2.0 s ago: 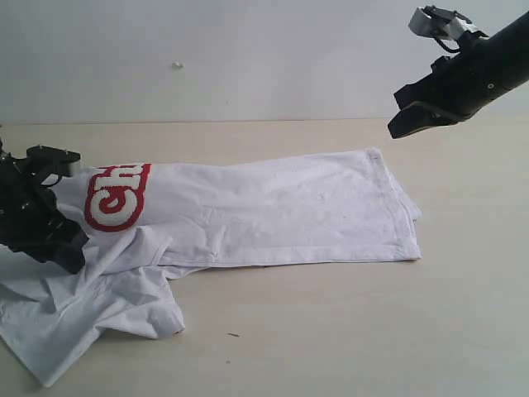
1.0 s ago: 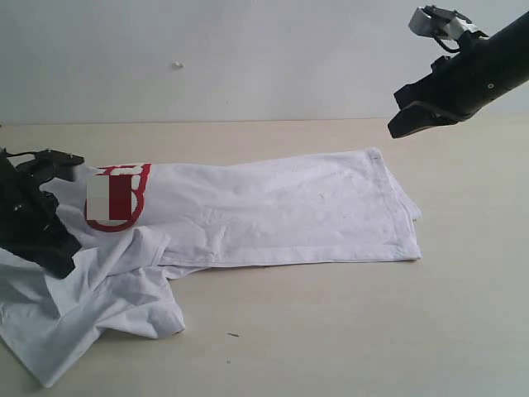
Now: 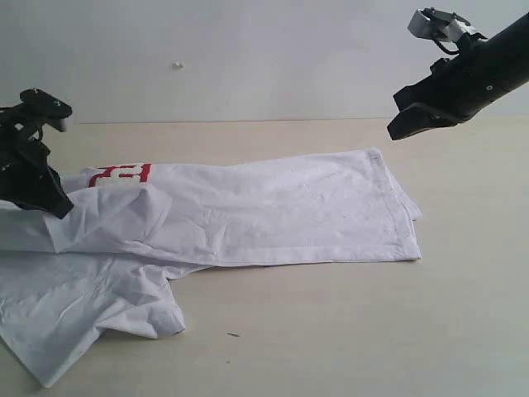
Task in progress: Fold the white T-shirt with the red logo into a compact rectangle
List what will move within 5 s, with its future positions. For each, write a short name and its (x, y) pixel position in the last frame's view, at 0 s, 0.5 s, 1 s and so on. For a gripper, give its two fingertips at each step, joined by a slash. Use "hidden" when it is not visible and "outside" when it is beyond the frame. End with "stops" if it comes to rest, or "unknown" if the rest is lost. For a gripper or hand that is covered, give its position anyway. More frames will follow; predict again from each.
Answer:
robot's left gripper: (66, 208)/(67, 209) (64, 194)/(71, 201) (73, 211)/(91, 220) (73, 209)/(103, 224) (70, 227)/(98, 242) (74, 239)/(87, 246) (55, 226)/(86, 239) (58, 239)/(88, 251) (64, 247)/(92, 257) (69, 257)/(70, 257) (63, 196)/(64, 197)

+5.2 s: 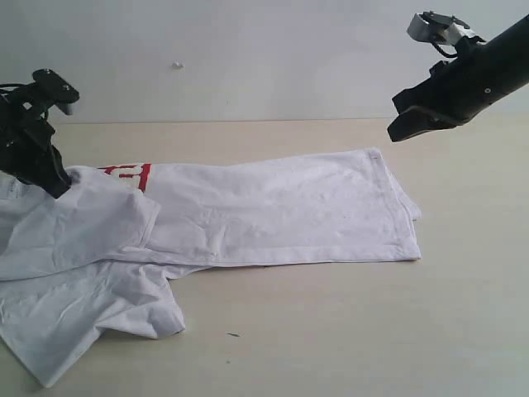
white T-shirt with red logo: (188, 237) (188, 237) (188, 237) (188, 237) (188, 237) (188, 237) (190, 235) (195, 228) (202, 222) (208, 217) (208, 217)
robot's left gripper: (65, 186)/(65, 187) (70, 179)/(73, 182) (61, 156)/(80, 168) (81, 162)/(103, 170) (135, 286)/(152, 323) (100, 298)/(121, 345) (98, 330)/(98, 332) (108, 261)/(108, 263) (114, 213)/(114, 215) (94, 186)/(109, 213) (116, 212)/(133, 236)
robot's right gripper: (389, 135)/(390, 135) (389, 135)/(390, 135) (389, 135)/(390, 135) (387, 133)/(388, 133) (382, 129)/(382, 129) stops

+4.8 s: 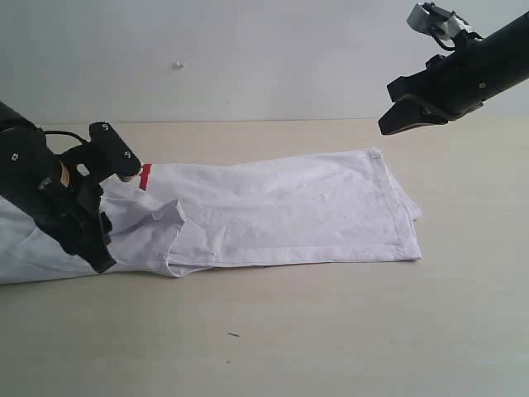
white T-shirt with red logo: (208, 217) (208, 217) (208, 217) (208, 217) (208, 217) (208, 217) (206, 214) (203, 211) (199, 207) (198, 186) (268, 185)
robot's left gripper: (89, 221)/(105, 246) (138, 198)/(158, 225) (132, 176)/(151, 202) (134, 145)/(153, 171) (31, 184)/(56, 193) outside outside/(11, 231) (13, 237)/(23, 231) (3, 182)/(8, 180) (72, 80)/(77, 77) (247, 49)/(252, 46)
robot's right gripper: (380, 128)/(380, 128) (380, 129)/(380, 129) (380, 129)/(380, 129) (381, 127)/(381, 127) (385, 132)/(385, 132) (387, 130)/(387, 130) (387, 129)/(388, 129) (388, 129)/(388, 129) (386, 123)/(394, 124) (386, 120)/(396, 122) (409, 28)/(440, 40)

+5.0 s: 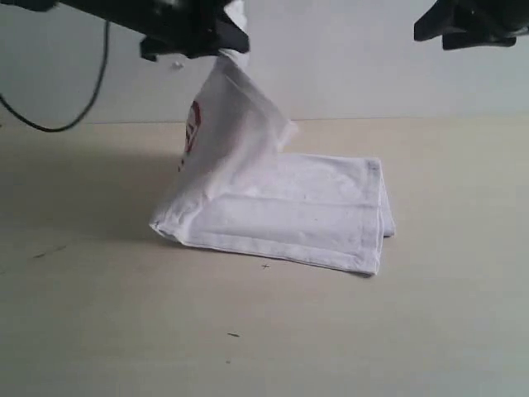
white T-shirt with red logo: (268, 185) (309, 204) (316, 217) (316, 217) (315, 216) (313, 216) (314, 210) (326, 191) (326, 197) (326, 198) (313, 206)
robot's left gripper: (247, 49)/(252, 46) (361, 132)/(395, 129) (265, 119)/(298, 122) (187, 113)/(218, 118) (173, 132)/(204, 138) (174, 129)/(205, 135) (176, 125)/(206, 131) (178, 120)/(207, 127) (197, 131)/(220, 138) (254, 227)/(255, 228) (187, 222)/(188, 223)
robot's right gripper: (409, 28)/(440, 40) outside (417, 43)/(449, 54) (434, 170)/(463, 181) (424, 213)/(452, 225) (404, 214)/(429, 228) (390, 164)/(392, 165) (407, 93)/(415, 92) (399, 108)/(422, 105) (397, 124)/(408, 123) (380, 107)/(395, 108)

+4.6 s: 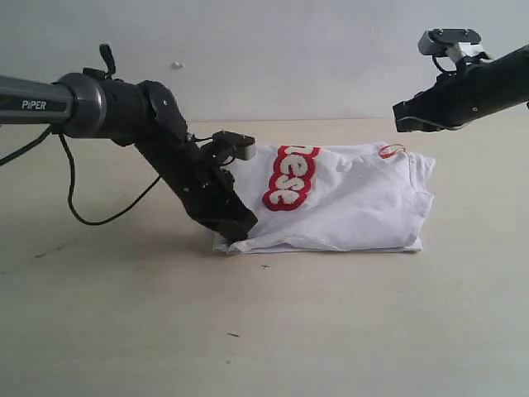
white T-shirt with red logo: (326, 198) (310, 208) (295, 218) stops
robot's left gripper: (243, 242)/(245, 243) (199, 181)/(200, 182) (256, 201)/(258, 201) (220, 204)/(221, 205) (265, 218)/(266, 218) (271, 247)/(272, 248) (239, 175)/(240, 176) (107, 81)/(108, 81) outside outside outside
robot's right gripper: (396, 124)/(408, 123) (381, 118)/(385, 118) (382, 196)/(382, 196) (387, 206)/(387, 206) (367, 157)/(368, 157) (373, 124)/(373, 124) (406, 83)/(407, 83) (486, 27)/(487, 27) outside outside outside

